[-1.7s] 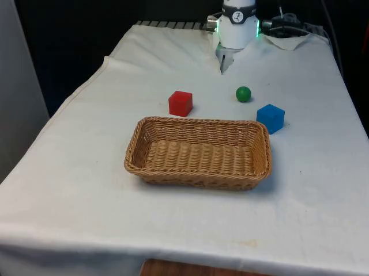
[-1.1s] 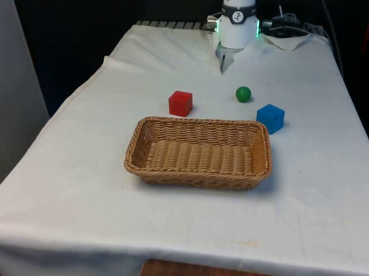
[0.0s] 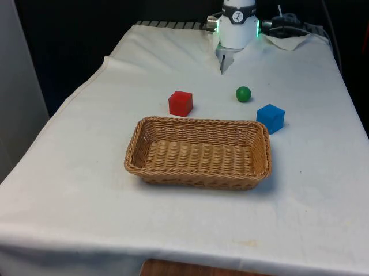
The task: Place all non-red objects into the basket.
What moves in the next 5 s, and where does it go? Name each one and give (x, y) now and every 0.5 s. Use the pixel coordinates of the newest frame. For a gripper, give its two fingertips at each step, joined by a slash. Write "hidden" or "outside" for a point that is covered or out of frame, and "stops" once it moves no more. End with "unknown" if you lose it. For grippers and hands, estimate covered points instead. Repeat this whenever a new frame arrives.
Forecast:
black two-finger gripper: outside outside outside outside (235, 22)/(274, 19) (237, 37)/(275, 35) (237, 53)/(273, 51) (231, 66)/(267, 64) (225, 78)/(260, 77) (220, 88)/(253, 86) (219, 93)/(251, 92)

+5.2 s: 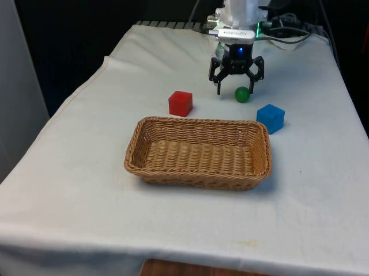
green ball: (242, 94) (240, 95) (236, 92) (240, 79) (244, 66) (247, 62) (251, 59) (255, 65) (247, 82) (229, 99) (208, 113)
black two-finger gripper: (219, 94)/(251, 93) (221, 97)/(249, 96) (227, 98)/(245, 96) (230, 85)/(248, 84) (234, 72)/(254, 71) (237, 70)/(258, 68) (240, 67)/(262, 65) (243, 73)/(266, 71) (235, 91)/(259, 88) (217, 108)/(240, 106) (196, 121)/(220, 120)

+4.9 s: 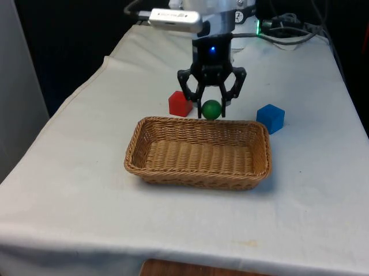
green ball: (212, 110) (195, 127) (191, 141) (198, 146) (203, 145) (203, 142) stops
black two-finger gripper: (199, 117)/(224, 117) (183, 134)/(207, 134) (174, 142)/(202, 142) (168, 141)/(207, 140) (172, 128)/(216, 126) (182, 108)/(228, 104) (196, 88)/(245, 82) (222, 76)/(270, 68) (244, 68)/(291, 60) (261, 62)/(306, 54) (273, 61)/(317, 52)

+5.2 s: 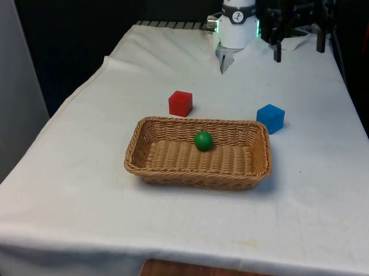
black two-finger gripper: (277, 62)/(320, 52) (286, 72)/(326, 61) (286, 86)/(322, 75) (276, 94)/(310, 82) (271, 103)/(302, 90) (265, 112)/(293, 98) (259, 117)/(286, 104) (255, 121)/(281, 107) (253, 125)/(280, 110) stops

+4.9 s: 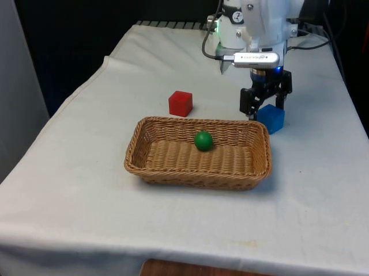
blue cube: (270, 119) (270, 119) (270, 116) (275, 100) (279, 85) (284, 83) (287, 81) (286, 86) (272, 91) (258, 94) (248, 101)
black two-finger gripper: (253, 126)/(280, 111) (258, 126)/(276, 114) (260, 123)/(276, 112) (263, 106)/(281, 95) (268, 92)/(287, 79) (272, 89)/(292, 77) (274, 87)/(295, 76) (273, 92)/(296, 82) (258, 96)/(283, 88) (244, 99)/(269, 93) (234, 105)/(259, 99)

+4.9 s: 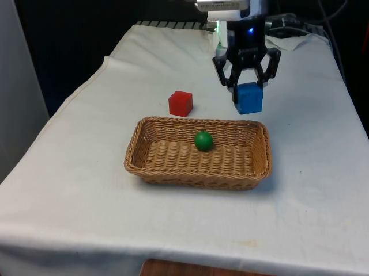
blue cube: (248, 98) (247, 110) (247, 126) (240, 142) (238, 151) (238, 155) stops
black two-finger gripper: (235, 102)/(259, 97) (234, 113)/(259, 109) (233, 129)/(259, 125) (225, 145)/(253, 143) (220, 151)/(252, 149) (215, 151)/(255, 149) (213, 138)/(258, 137) (213, 120)/(259, 118) (214, 99)/(259, 97) (216, 81)/(260, 77) (217, 67)/(260, 63)

